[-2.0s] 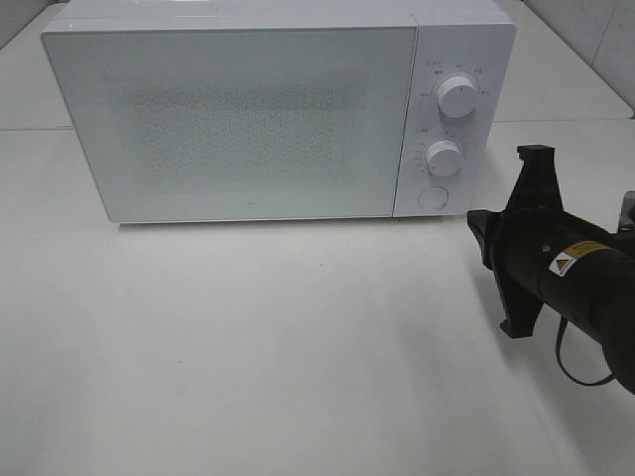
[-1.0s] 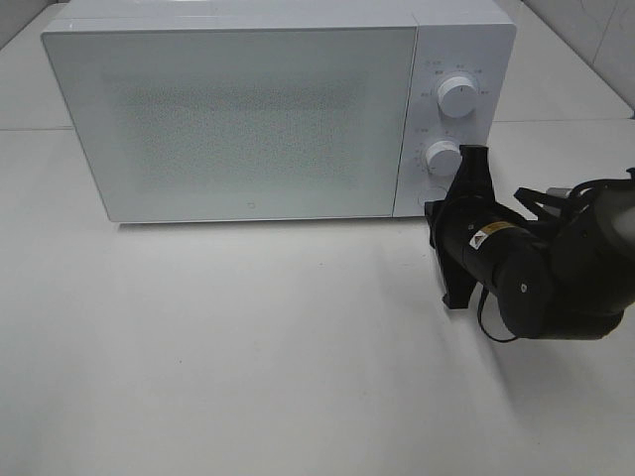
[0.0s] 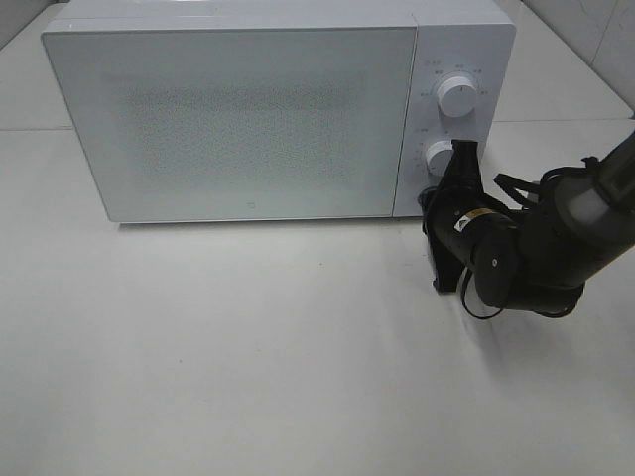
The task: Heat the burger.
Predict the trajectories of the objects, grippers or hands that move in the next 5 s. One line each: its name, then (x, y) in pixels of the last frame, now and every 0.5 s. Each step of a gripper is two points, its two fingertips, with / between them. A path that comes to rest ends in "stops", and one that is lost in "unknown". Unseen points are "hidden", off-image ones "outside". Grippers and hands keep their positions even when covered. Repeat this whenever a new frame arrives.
white microwave door: (243, 125) (243, 125) (239, 142) (179, 185) (142, 207) (133, 210) stops
right gripper: (427, 193)/(428, 200) (430, 191)/(431, 198) (429, 191)/(430, 198) (428, 191)/(429, 198) (418, 190)/(419, 198) (421, 192)/(423, 200) (434, 177)/(436, 183) (425, 150)/(437, 196) (423, 185)/(433, 223) (439, 186)/(413, 230) (487, 184)/(459, 200)

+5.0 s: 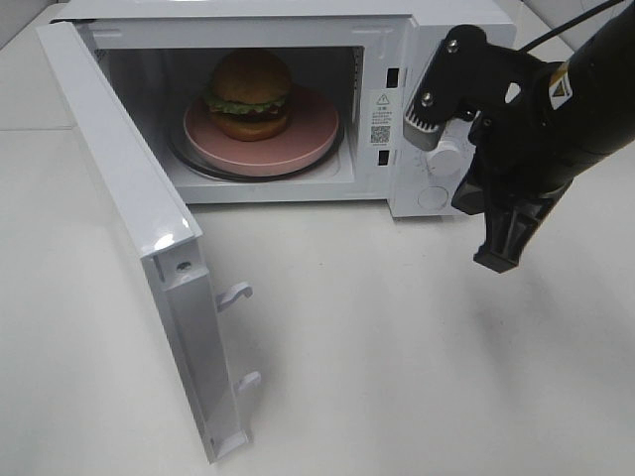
burger with lettuce: (250, 95) (250, 95) (250, 95) (250, 95) (250, 95) (250, 95) (250, 95) (250, 95) (250, 95) (253, 96) (271, 98)
pink plate: (262, 129) (262, 129) (262, 129) (262, 129) (262, 129) (262, 129) (262, 129) (262, 129) (262, 129) (264, 130) (274, 135)
right gripper: (487, 184)/(459, 200) (522, 178)/(501, 208) (485, 176)/(462, 235) (459, 180)/(437, 241) (358, 157)/(350, 208) (326, 152)/(318, 201) (299, 148)/(290, 195) (290, 147)/(282, 195) (288, 151)/(282, 191) (288, 161)/(286, 175) (295, 166)/(293, 178)

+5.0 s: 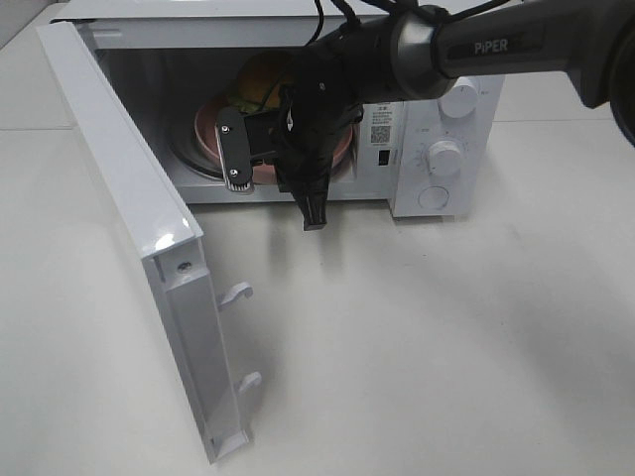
burger with lettuce: (271, 98) (268, 106) (262, 114) (269, 120) (275, 126) (300, 126) (347, 127) (407, 129) (488, 134) (600, 143) hidden
pink plate: (274, 135) (274, 144) (271, 154) (281, 161) (292, 169) (316, 175) (362, 182) (420, 192) (497, 200) (602, 204) (633, 219)
right gripper: (295, 166)/(293, 178) (301, 173)/(299, 185) (308, 171)/(306, 185) (325, 151)/(324, 166) (342, 131)/(342, 146) (365, 122)/(365, 137) (419, 124)/(419, 140) (492, 132)/(493, 149) (536, 137)/(538, 154) outside outside

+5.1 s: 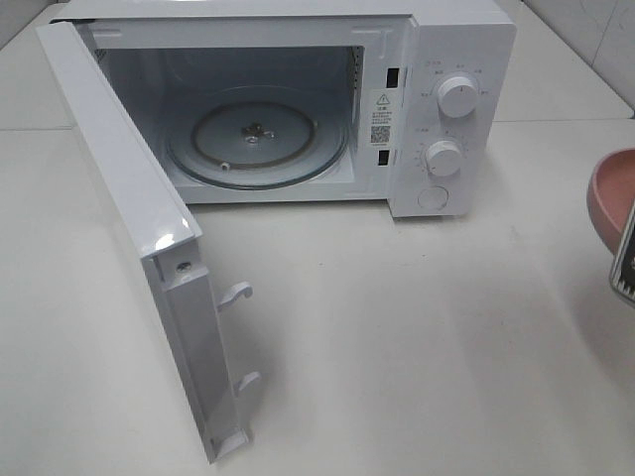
right gripper: outside outside outside outside (633, 332)/(633, 347) (633, 342)/(633, 357) (633, 342)/(633, 365) (633, 314)/(620, 370) (625, 283)/(593, 365) outside outside

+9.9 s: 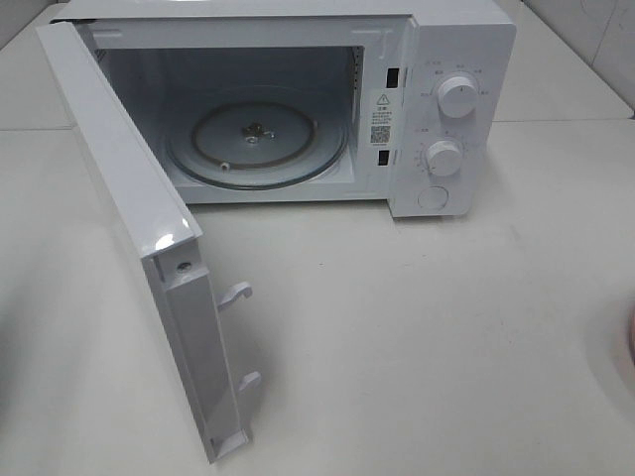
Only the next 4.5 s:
white microwave door: (133, 210) (133, 210) (133, 210) (147, 205) (211, 177) (239, 145) (240, 136) (242, 127) stops
left gripper: outside outside (26, 171)/(31, 181) (83, 165)/(88, 176) (152, 142)/(157, 152) (215, 126)/(220, 134) (262, 116)/(268, 122) (314, 109)/(320, 113) (349, 98)/(356, 102) (319, 81)/(325, 85)

